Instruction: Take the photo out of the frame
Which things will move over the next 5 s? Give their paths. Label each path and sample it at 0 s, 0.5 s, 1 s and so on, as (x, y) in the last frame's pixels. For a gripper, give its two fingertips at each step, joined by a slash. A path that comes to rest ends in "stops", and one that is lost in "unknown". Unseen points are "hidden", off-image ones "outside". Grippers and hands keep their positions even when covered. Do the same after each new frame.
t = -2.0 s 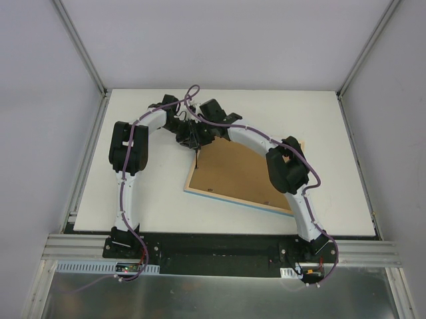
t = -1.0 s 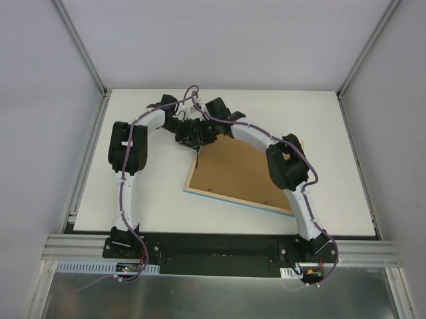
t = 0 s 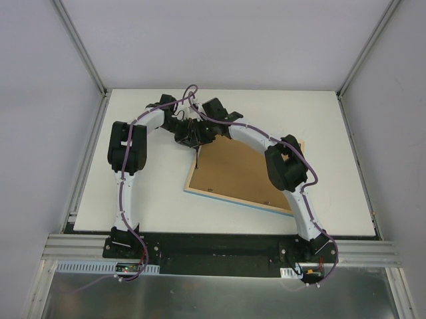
red-handled screwdriver: (198, 147) (197, 147) (197, 147) (196, 147) (196, 146) (198, 145) (209, 139) (231, 125) (225, 126) (222, 127) (221, 130)
robot's left gripper: (198, 147)/(199, 147) (198, 147)/(199, 147) (198, 147)/(199, 147) (198, 147)/(199, 147) (198, 147)/(199, 147) (198, 147)/(199, 147) (198, 147)/(199, 147) (196, 148)/(202, 146) (204, 138)/(209, 140) (211, 144)/(213, 145) (209, 152)/(209, 152)
robot's right gripper: (192, 146)/(195, 145) (191, 146)/(194, 145) (191, 146)/(195, 145) (191, 146)/(194, 145) (190, 147)/(193, 145) (192, 145)/(195, 144) (204, 138)/(207, 138) (226, 121)/(229, 122) (216, 125)/(218, 126) (210, 123)/(212, 125) (213, 126)/(217, 130)

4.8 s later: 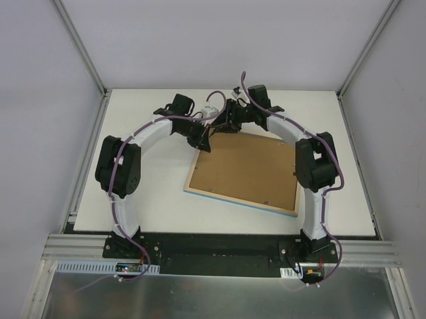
red-handled screwdriver: (220, 128) (222, 134) (221, 137) (220, 137) (220, 137) (224, 132) (223, 135) (217, 145) (213, 147) (211, 148) (209, 148)
robot's left gripper: (211, 150)/(211, 150) (213, 156)/(213, 156) (212, 154)/(212, 154) (212, 154)/(212, 154) (208, 151)/(212, 156) (189, 140)/(199, 146) (192, 141)/(201, 143) (195, 141)/(204, 142) (202, 142)/(205, 143) stops
robot's right gripper: (211, 126)/(215, 130) (215, 132)/(218, 135) (215, 135)/(219, 138) (214, 134)/(216, 136) (212, 137)/(214, 139) (221, 128)/(223, 129) (222, 135)/(224, 136) (211, 146)/(214, 147) (212, 148)/(214, 148) (208, 149)/(211, 150) (206, 148)/(209, 149)

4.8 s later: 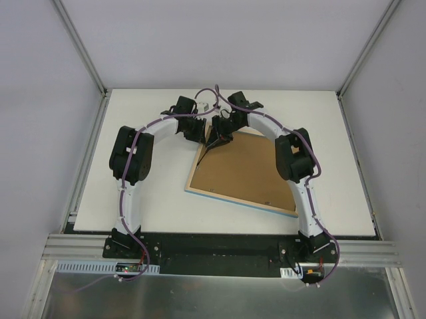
red-handled screwdriver: (210, 148) (209, 148) (209, 148) (209, 149) (208, 149) (209, 149) (209, 149) (212, 152) stops
robot's right gripper: (207, 147)/(209, 148) (206, 149)/(208, 150) (205, 149)/(208, 150) (205, 149)/(208, 150) (205, 149)/(207, 150) (204, 149)/(207, 149) (204, 150)/(207, 150) (209, 157)/(211, 156) (210, 158)/(212, 157) (212, 163)/(214, 161) (211, 162)/(212, 159)

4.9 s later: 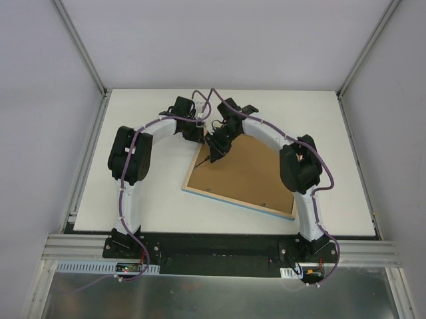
wooden picture frame: (247, 168) (247, 169) (246, 169) (246, 169) (246, 169) (246, 169) (246, 169) (246, 169) (242, 168) (220, 160) (219, 160)
red-handled screwdriver: (212, 155) (210, 155) (208, 156) (207, 157) (205, 164) (208, 152) (205, 159) (210, 163) (244, 143) (301, 141) (305, 149)
robot's left gripper: (200, 141)/(203, 142) (200, 141)/(203, 142) (200, 141)/(203, 141) (200, 141)/(203, 141) (200, 141)/(203, 141) (200, 141)/(203, 141) (200, 141)/(203, 142) (200, 141)/(202, 141) (197, 141)/(200, 141) (171, 141)/(174, 140) (167, 129)/(176, 129)
robot's right gripper: (211, 162)/(212, 159) (207, 162)/(207, 158) (206, 163)/(205, 159) (207, 162)/(206, 158) (206, 169)/(205, 165) (209, 156)/(210, 152) (205, 162)/(205, 158) (208, 172)/(207, 168) (245, 145)/(246, 141) (304, 149)/(306, 146) (305, 153)/(307, 151)

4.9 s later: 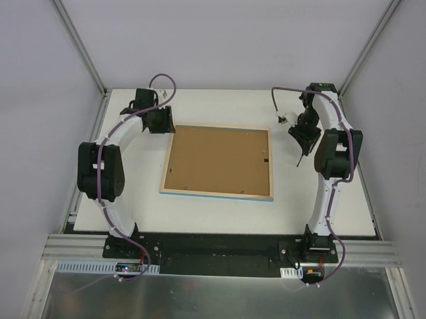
wooden picture frame: (219, 160) (219, 160) (219, 160) (219, 160) (219, 159) (220, 158) (220, 156) (220, 153) (220, 151) stops
red-handled screwdriver: (305, 149) (303, 150) (304, 150) (302, 152) (299, 155) (297, 157) stops
robot's left gripper: (167, 131)/(175, 131) (200, 152)/(206, 158) (214, 173)/(218, 186) (216, 182)/(218, 201) (222, 190)/(222, 195) (222, 194)/(222, 195) (224, 188)/(224, 189) (228, 182)/(228, 184) (229, 180)/(229, 181) (229, 180)/(229, 181) (226, 159)/(229, 178)
robot's right gripper: (307, 155)/(309, 153) (294, 151)/(296, 150) (298, 151)/(301, 150) (297, 150)/(302, 148) (295, 145)/(304, 143) (297, 160)/(304, 153) (293, 192)/(297, 177) (282, 193)/(283, 177) (274, 188)/(274, 173) (266, 178)/(266, 175) (268, 176)/(268, 172)

